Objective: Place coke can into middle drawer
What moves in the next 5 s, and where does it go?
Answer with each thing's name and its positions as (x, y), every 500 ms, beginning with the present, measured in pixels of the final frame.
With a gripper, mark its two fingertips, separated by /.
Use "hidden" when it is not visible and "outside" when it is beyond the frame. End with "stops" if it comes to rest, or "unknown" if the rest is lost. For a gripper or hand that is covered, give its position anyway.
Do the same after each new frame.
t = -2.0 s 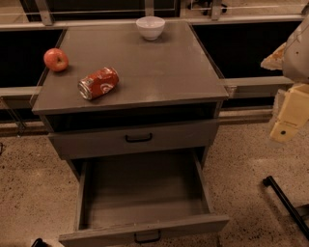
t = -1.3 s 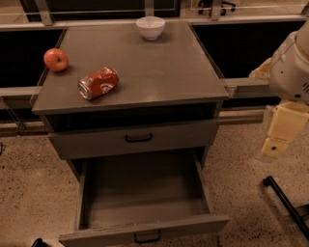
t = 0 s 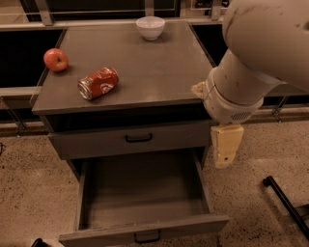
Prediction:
robot gripper: (192, 89)/(221, 166) (156, 76)/(196, 139) (122, 69)/(173, 119) (117, 70)/(171, 118) (106, 72)/(163, 115) (104, 71)/(161, 111) (98, 67)/(155, 99) (90, 63)/(147, 88) (77, 63)/(134, 83) (78, 77)/(114, 92) (80, 85)/(103, 98)

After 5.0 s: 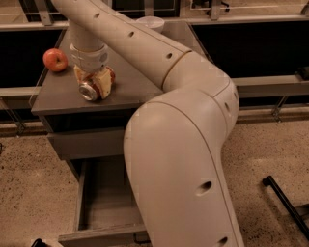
red coke can: (97, 83) (96, 83) (85, 80) (71, 90) (74, 100) (81, 132) (88, 136) (104, 157) (120, 179) (123, 180) (132, 180)
robot gripper: (80, 85)/(103, 98) (78, 83)/(102, 99) (67, 79)/(97, 98) (49, 84)/(82, 109) (53, 93)/(82, 119) (64, 128)/(85, 151) (72, 131)/(90, 155) (91, 154)/(107, 176) (110, 177)/(125, 196) (113, 177)/(127, 196) (124, 174)/(135, 194)

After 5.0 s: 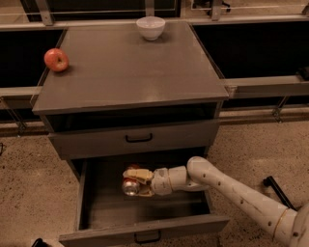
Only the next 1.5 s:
red coke can: (132, 180) (132, 181) (134, 186) (116, 187)
robot gripper: (124, 174)/(135, 194) (124, 175)/(136, 195) (126, 182)/(139, 198) (126, 171)/(142, 203)

